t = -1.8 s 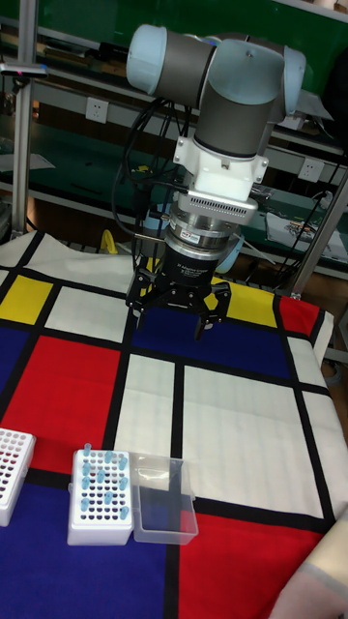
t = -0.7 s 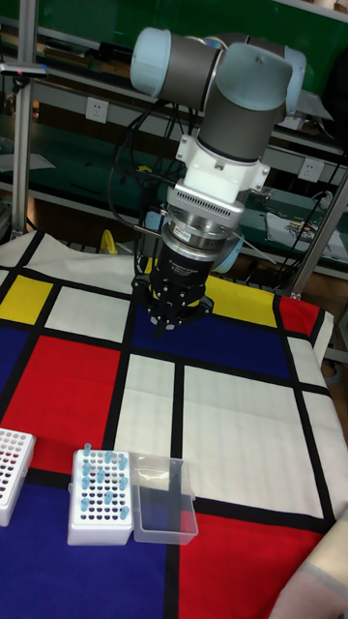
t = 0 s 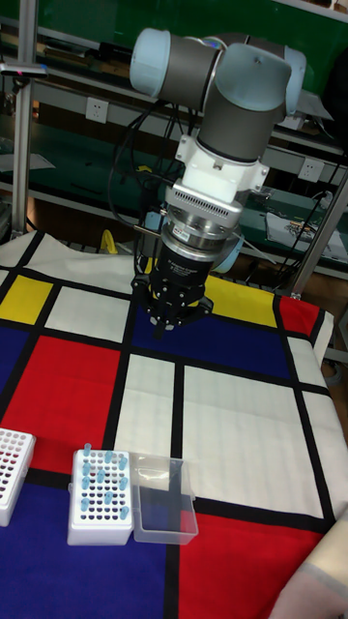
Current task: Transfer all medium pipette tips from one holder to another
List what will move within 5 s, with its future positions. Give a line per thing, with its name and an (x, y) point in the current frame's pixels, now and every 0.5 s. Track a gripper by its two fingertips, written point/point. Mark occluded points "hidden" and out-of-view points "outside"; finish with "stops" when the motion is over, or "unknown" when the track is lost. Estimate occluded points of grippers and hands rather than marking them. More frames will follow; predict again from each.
black two-finger gripper: (155, 337)/(160, 339) (148, 331)/(178, 338) (146, 329)/(183, 338) (145, 326)/(180, 334) (143, 320)/(183, 328) (148, 327)/(165, 331) (144, 340)/(149, 341) (141, 355)/(152, 358) (144, 370)/(160, 373) (150, 388)/(165, 391) (154, 401)/(166, 404)

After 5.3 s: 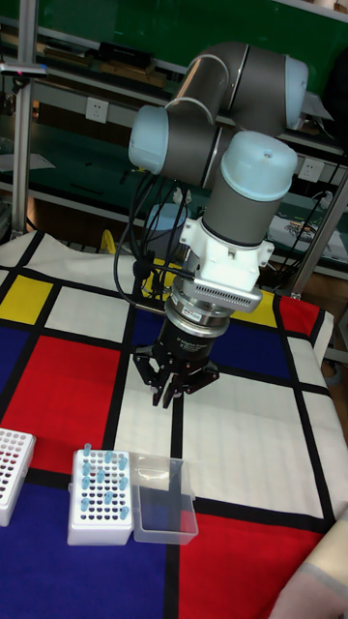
black two-finger gripper: (155, 405)/(165, 407) (159, 405)/(167, 407) (164, 406)/(169, 407) (169, 411)/(174, 412) (174, 416)/(185, 419) (175, 428)/(195, 431) (185, 466)/(197, 467) (190, 497)/(195, 498) (173, 502)/(178, 504) (164, 496)/(169, 498) (140, 474)/(145, 476)

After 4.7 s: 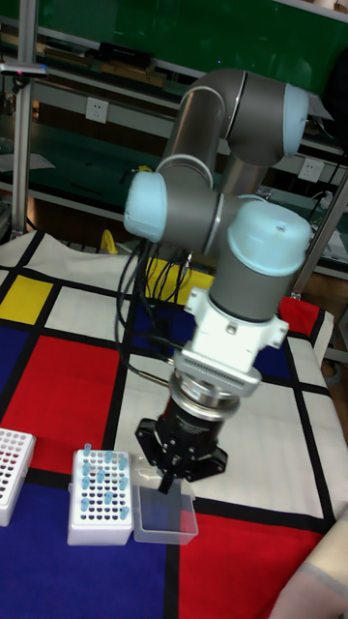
black two-finger gripper: (160, 491)/(165, 493) (127, 462)/(132, 464) (101, 444)/(107, 445) (88, 436)/(94, 437) (83, 433)/(92, 434) (79, 429)/(90, 430) (73, 437)/(93, 438) (68, 445)/(95, 447) (67, 451)/(95, 453) (69, 454)/(94, 456) (72, 453)/(96, 455)

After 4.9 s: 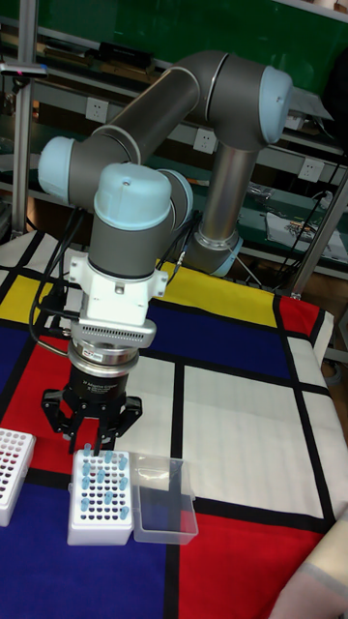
blue pipette tip: (87, 456) (87, 456) (87, 456) (86, 455) (85, 454) (88, 454) (93, 455) (97, 455) (99, 449) (99, 440) (88, 432)
white tip holder with clear lid: (129, 498) (129, 498) (129, 498) (128, 497) (127, 496) (129, 499) (135, 504) (140, 509) stops
black two-finger gripper: (71, 453)/(96, 455) (76, 454)/(96, 456) (80, 454)/(96, 456) (81, 453)/(94, 455) (80, 452)/(91, 454) (83, 452)/(93, 453) (88, 452)/(98, 454) (93, 453)/(103, 455) (94, 446)/(105, 447) (95, 436)/(105, 438) (84, 428)/(95, 430)

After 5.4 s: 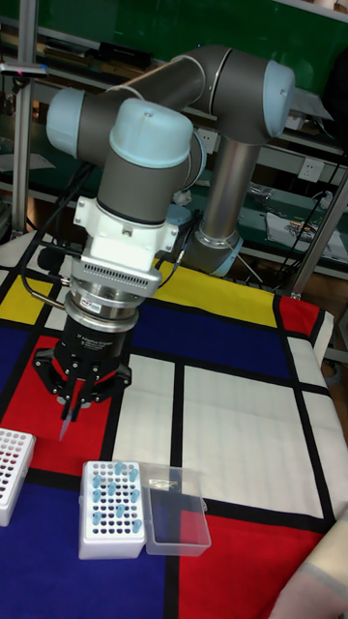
blue pipette tip: (66, 424) (70, 424) (65, 420) (46, 412) (27, 404) hidden hidden hidden hidden hidden hidden
black two-finger gripper: (63, 419)/(73, 422) (66, 419)/(77, 421) (61, 416)/(72, 418) (42, 407)/(52, 410) (23, 399)/(33, 401) (13, 397)/(18, 399) (2, 394)/(3, 396) (0, 395)/(0, 397) (0, 398)/(0, 400) (0, 400)/(0, 402) (0, 402)/(0, 404)

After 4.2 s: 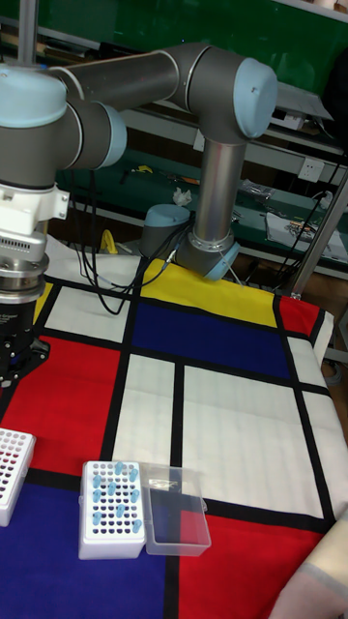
black two-finger gripper: (0, 398)/(0, 400) (0, 400)/(0, 403) (0, 403)/(0, 405) (0, 405)/(0, 407) (0, 407)/(0, 409) (0, 408)/(0, 410) (0, 408)/(1, 410) (0, 408)/(3, 410) (0, 408)/(10, 410) (7, 410)/(21, 411) (40, 419)/(57, 421)

